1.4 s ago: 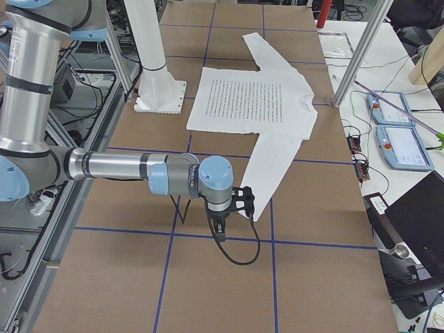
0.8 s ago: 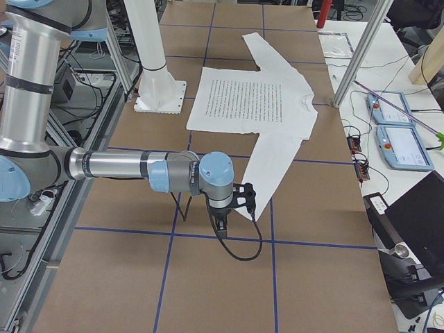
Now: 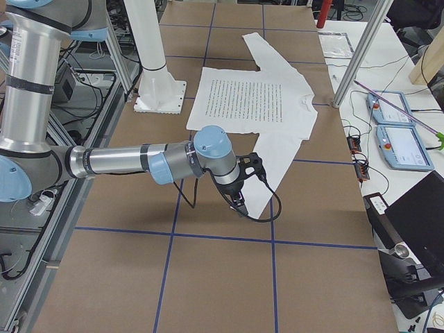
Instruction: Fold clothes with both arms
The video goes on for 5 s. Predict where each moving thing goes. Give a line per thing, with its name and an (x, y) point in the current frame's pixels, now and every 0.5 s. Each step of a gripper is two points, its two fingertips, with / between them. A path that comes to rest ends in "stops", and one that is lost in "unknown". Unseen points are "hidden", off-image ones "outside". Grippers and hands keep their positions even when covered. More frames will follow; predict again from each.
robot's right gripper: (241, 195)/(249, 217) (251, 207)/(258, 231) (260, 202)/(263, 222) (256, 205)/(257, 223) (252, 207)/(254, 222) (254, 208)/(255, 221) (253, 210)/(255, 223) (254, 214)/(255, 218) (260, 203)/(260, 204) (274, 178)/(274, 179) (291, 137)/(291, 137)

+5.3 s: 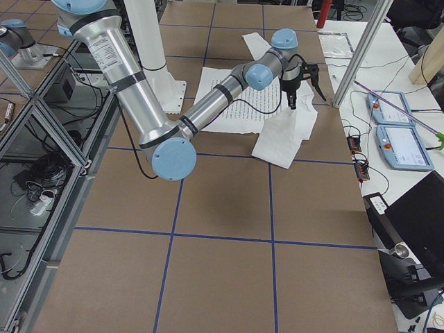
robot's left gripper: outside outside outside outside outside outside outside (259, 10)/(253, 16) (253, 25)/(246, 30) (249, 31)/(242, 36) (247, 34)/(241, 38)
robot's right gripper: (294, 109)/(294, 109) (292, 78)/(292, 78) (291, 65)/(290, 65) (288, 62)/(288, 62) (290, 55)/(288, 61) (294, 53)/(292, 63) (294, 67)/(296, 78) (286, 105)/(293, 119) (270, 125)/(278, 141) (267, 128)/(274, 143) (266, 128)/(274, 144)

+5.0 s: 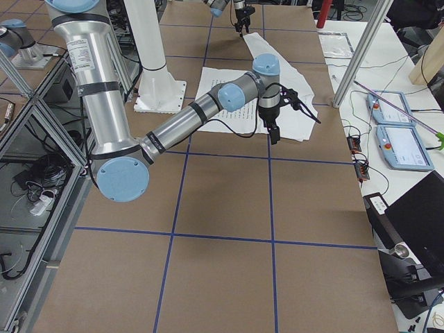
robot's left gripper: (247, 34)/(241, 38) (247, 35)/(242, 39) (246, 36)/(243, 38) (245, 37)/(245, 37) (252, 34)/(252, 34) (276, 29)/(276, 29) (291, 32)/(291, 32) (285, 59)/(285, 59) (266, 91)/(265, 92) (266, 88)/(260, 93) (277, 57)/(269, 63)
robot's right gripper: (266, 128)/(274, 144) (266, 128)/(273, 144) (266, 129)/(273, 144) (266, 128)/(273, 144) (266, 128)/(273, 144) (266, 128)/(273, 144) (266, 128)/(273, 144) (267, 129)/(274, 145) (268, 129)/(274, 145) (270, 122)/(276, 139) (273, 102)/(276, 115)

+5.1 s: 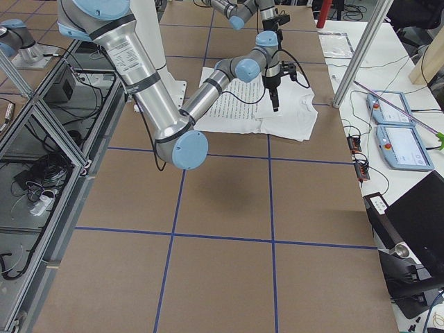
robot's left gripper: (281, 49)/(272, 54) (285, 32)/(275, 38) (284, 31)/(274, 37) (284, 32)/(274, 37) (284, 32)/(274, 37) (284, 32)/(274, 37) (284, 32)/(274, 37) (284, 31)/(274, 37) (283, 31)/(274, 37) stops
robot's right gripper: (273, 97)/(276, 109) (273, 90)/(275, 98) (274, 97)/(275, 103) (272, 102)/(274, 107) (272, 105)/(273, 108) (271, 106)/(273, 110) (272, 108)/(272, 108) (275, 111)/(275, 111) (279, 122)/(279, 122) (279, 126)/(279, 127) (275, 114)/(278, 121)

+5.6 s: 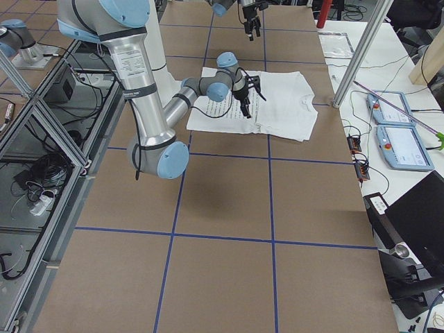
robot's left gripper: (253, 40)/(247, 44) (229, 52)/(225, 57) (213, 61)/(211, 66) (208, 65)/(207, 69) (206, 68)/(205, 70) (205, 69)/(204, 71) (204, 70)/(204, 71) (204, 67)/(204, 67) (202, 64)/(202, 64) stops
robot's right gripper: (243, 105)/(243, 118) (212, 107)/(209, 121) (203, 106)/(200, 120) (203, 106)/(199, 120) (202, 106)/(199, 120) (202, 107)/(199, 120) (202, 107)/(198, 121) (199, 108)/(195, 122) (195, 118)/(193, 126) (194, 123)/(192, 129) (193, 124)/(191, 129)

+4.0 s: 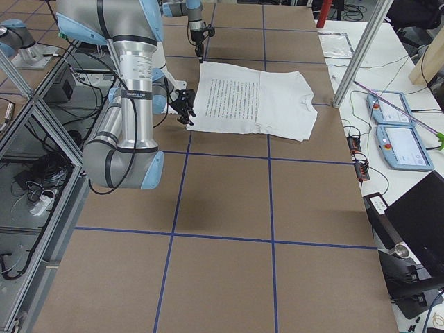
robot's left gripper: (202, 64)/(202, 64) (202, 64)/(202, 64) (202, 63)/(202, 64) (202, 63)/(202, 64) (202, 63)/(202, 63) (202, 62)/(202, 62) (199, 50)/(199, 50) (203, 30)/(203, 31) (231, 28)/(231, 28) (261, 41)/(261, 41) (276, 61)/(276, 61)
robot's right gripper: (195, 118)/(193, 126) (194, 123)/(192, 129) (193, 124)/(191, 129) (192, 124)/(190, 129) (191, 125)/(190, 129) (192, 127)/(191, 127) (188, 106)/(188, 106) (195, 88)/(195, 89) (224, 81)/(224, 82) (259, 92)/(259, 92) (284, 106)/(284, 106)

